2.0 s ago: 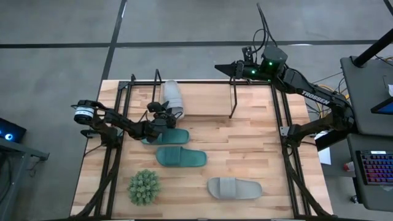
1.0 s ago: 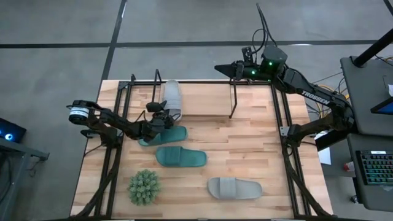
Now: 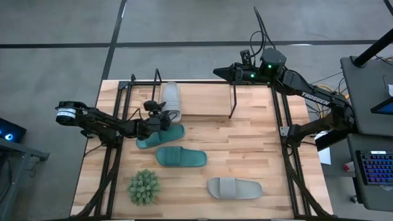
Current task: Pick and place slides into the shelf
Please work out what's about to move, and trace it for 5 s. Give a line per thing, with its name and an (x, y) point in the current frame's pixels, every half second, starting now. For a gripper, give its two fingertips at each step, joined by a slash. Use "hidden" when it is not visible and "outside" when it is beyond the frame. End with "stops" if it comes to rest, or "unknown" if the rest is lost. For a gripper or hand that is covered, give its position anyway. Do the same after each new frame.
robot's left gripper: (166, 103)/(169, 109) (166, 103)/(169, 109) (169, 107)/(171, 114) (168, 107)/(171, 113) (166, 106)/(169, 113) (170, 111)/(173, 119) (177, 115)/(179, 121) (182, 117)/(182, 117) (175, 108)/(175, 108) (170, 105)/(170, 105) (169, 105)/(169, 105)
robot's right gripper: (213, 72)/(214, 71) (210, 84)/(211, 80) (209, 90)/(211, 86) (209, 90)/(211, 86) (209, 90)/(211, 86) (208, 92)/(211, 88) (208, 92)/(211, 88) (209, 99)/(211, 95) (218, 111)/(218, 110) (230, 137)/(232, 136) (243, 164)/(247, 163)

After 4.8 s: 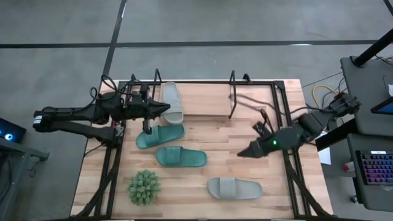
light gray slide sandal: (235, 188) (235, 188) (235, 188) (234, 189) (233, 189) (232, 190) (232, 190) (236, 187) (243, 171) (243, 146) (238, 134)
robot's left gripper: (170, 106)/(170, 106) (166, 104)/(166, 104) (166, 105)/(166, 105) (166, 105)/(166, 105) (166, 105)/(166, 105) (166, 105)/(166, 105) (167, 106)/(167, 106) (167, 105)/(167, 105) (167, 106)/(167, 106) (171, 108)/(171, 108) (181, 121)/(181, 121)
robot's right gripper: (238, 155)/(241, 154) (246, 171)/(251, 172) (241, 175)/(245, 176) (230, 189)/(234, 190) (227, 192)/(232, 193) (227, 192)/(232, 192) (228, 192)/(230, 192) (231, 195)/(231, 195) (240, 175)/(240, 175) (240, 146)/(240, 146) (235, 134)/(235, 134)

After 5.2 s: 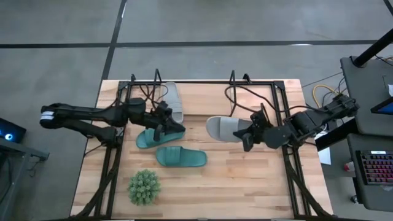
light gray slide sandal: (236, 131) (234, 129) (232, 128) (231, 128) (228, 130) (227, 130) (226, 130) (227, 130) (226, 124) (214, 83) (209, 68)
robot's left gripper: (185, 129)/(185, 129) (190, 130)/(190, 133) (198, 122)/(198, 126) (203, 119)/(203, 122) (203, 116)/(204, 120) (203, 117)/(204, 120) (203, 119)/(204, 120) (203, 119)/(203, 120) (201, 114)/(201, 114) (186, 87)/(186, 87) (179, 77)/(179, 77)
robot's right gripper: (234, 133)/(234, 133) (233, 131)/(233, 131) (231, 129)/(231, 129) (230, 129)/(230, 129) (226, 131)/(226, 131) (224, 131)/(224, 131) (224, 131)/(224, 131) (224, 128)/(226, 126) (239, 110)/(241, 107) (251, 94)/(255, 92) (248, 94)/(253, 93)

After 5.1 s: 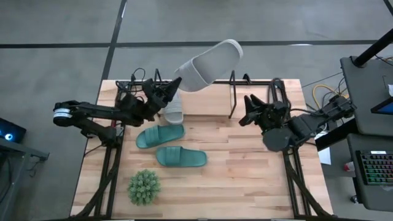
light gray slide sandal: (208, 66) (213, 70) (213, 70) (212, 71) (213, 72) (214, 74) (214, 75) stops
robot's left gripper: (180, 77)/(180, 77) (187, 80)/(186, 81) (186, 80)/(186, 80) (186, 80)/(186, 80) (186, 81)/(186, 81) (186, 81)/(186, 81) stops
robot's right gripper: (246, 95)/(251, 95) (237, 102)/(242, 99) (229, 109)/(232, 101) (240, 112)/(242, 106) (238, 96)/(242, 89) (237, 89)/(245, 79) (235, 82)/(241, 72) (237, 77)/(242, 67) (228, 71)/(233, 61) (229, 68)/(233, 62) (231, 65)/(232, 64)

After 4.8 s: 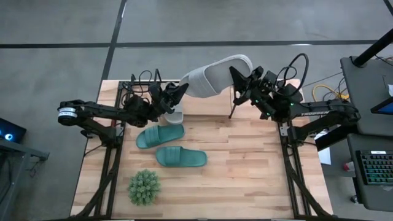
light gray slide sandal: (216, 77) (216, 76) (219, 72) (221, 77) (215, 84) (211, 87) (210, 87) (209, 88) stops
robot's left gripper: (188, 83)/(188, 83) (188, 83)/(188, 84) (186, 79)/(186, 84) (175, 74)/(181, 84) (172, 84)/(178, 98) (173, 90)/(180, 105) (185, 95)/(191, 107) (192, 92)/(197, 102) stops
robot's right gripper: (230, 65)/(231, 64) (231, 65)/(232, 64) (234, 63)/(235, 62) (237, 63)/(238, 63) (222, 71)/(223, 72) (218, 72)/(218, 72) (218, 72)/(218, 73) (216, 75)/(216, 75) (214, 76)/(214, 77) (215, 72)/(215, 72) (213, 75)/(213, 76)

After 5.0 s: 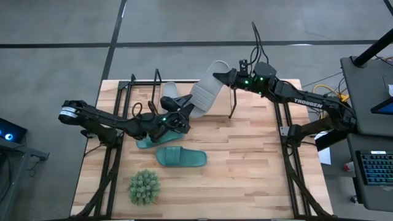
light gray slide sandal: (207, 89) (207, 89) (206, 89) (206, 89) (204, 88) (202, 87) (199, 85) (192, 82) (196, 88) stops
robot's left gripper: (191, 94)/(194, 101) (192, 95)/(194, 101) (193, 97)/(193, 98) (191, 96)/(191, 96) (189, 94)/(189, 94) (187, 93)/(187, 93) (184, 91)/(184, 91) (179, 90)/(179, 90) (188, 96)/(188, 96) (188, 94)/(188, 94) (186, 97)/(186, 97)
robot's right gripper: (213, 75)/(213, 76) (212, 78)/(212, 78) (211, 80)/(211, 80) (211, 78)/(212, 79) (212, 75)/(213, 76) (213, 73)/(215, 73) (214, 72)/(216, 72) (220, 66)/(222, 66) (229, 72)/(231, 71) (234, 73)/(236, 72) (233, 74)/(235, 73)

